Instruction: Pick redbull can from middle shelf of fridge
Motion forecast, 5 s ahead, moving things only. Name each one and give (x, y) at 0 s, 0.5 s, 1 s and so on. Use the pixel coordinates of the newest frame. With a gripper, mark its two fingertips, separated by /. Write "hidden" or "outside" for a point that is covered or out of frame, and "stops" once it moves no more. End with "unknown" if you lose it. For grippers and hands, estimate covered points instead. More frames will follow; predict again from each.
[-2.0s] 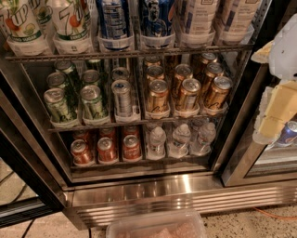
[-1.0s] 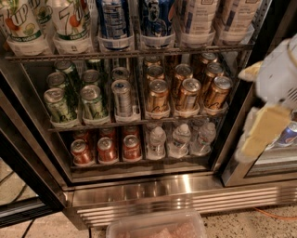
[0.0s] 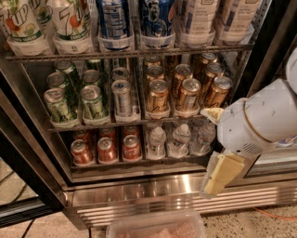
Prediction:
robot gripper: (203, 196)/(201, 112) (178, 201)/(192, 120) (148, 204)/(182, 129) (128, 197)/(177, 131) (122, 185)/(177, 125) (118, 172)/(178, 118) (119, 158)/(181, 108) (129, 158)/(189, 110) (120, 156)/(180, 108) (122, 157)/(182, 110) (122, 154)/(177, 111)

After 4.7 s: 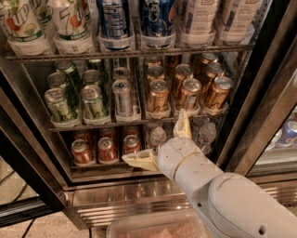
robot gripper: (123, 158)/(183, 110) (121, 152)/(173, 111) (119, 146)/(164, 112) (124, 140)/(157, 114) (128, 141)/(165, 114) (124, 137)/(161, 112) (121, 133)/(155, 112) (118, 129)/(148, 111) (116, 126)/(143, 108) (115, 122)/(139, 105) (113, 114)/(136, 100)

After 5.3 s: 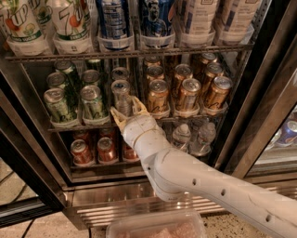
Red Bull can: (123, 99) (122, 99) (122, 98) (122, 97) (122, 95) (122, 93) (130, 110) (141, 131) (146, 139) (153, 141) (162, 140)
robot gripper: (111, 108)/(133, 97) (111, 108)/(132, 96) (111, 107)/(132, 96) (111, 106)/(132, 95) (111, 104)/(132, 93) (111, 103)/(132, 91) (116, 113)/(140, 100) (125, 135)/(153, 122) (129, 143)/(158, 129) (136, 145)/(165, 134) (146, 146)/(174, 134)

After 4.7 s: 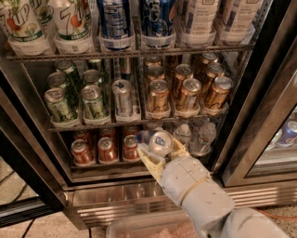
Red Bull can: (155, 142) (165, 140) (164, 139) (148, 135) (142, 132) (142, 131) (146, 125) (152, 116) (153, 111) (153, 113) (154, 122)
robot gripper: (139, 146)/(167, 135) (150, 146)/(177, 134) (149, 146)/(176, 132) (135, 146)/(159, 128) (130, 146)/(152, 124) (130, 146)/(151, 121) (137, 140)/(155, 115) (145, 130)/(160, 104) (147, 125)/(161, 99) (148, 127)/(160, 101) (152, 137)/(161, 107)

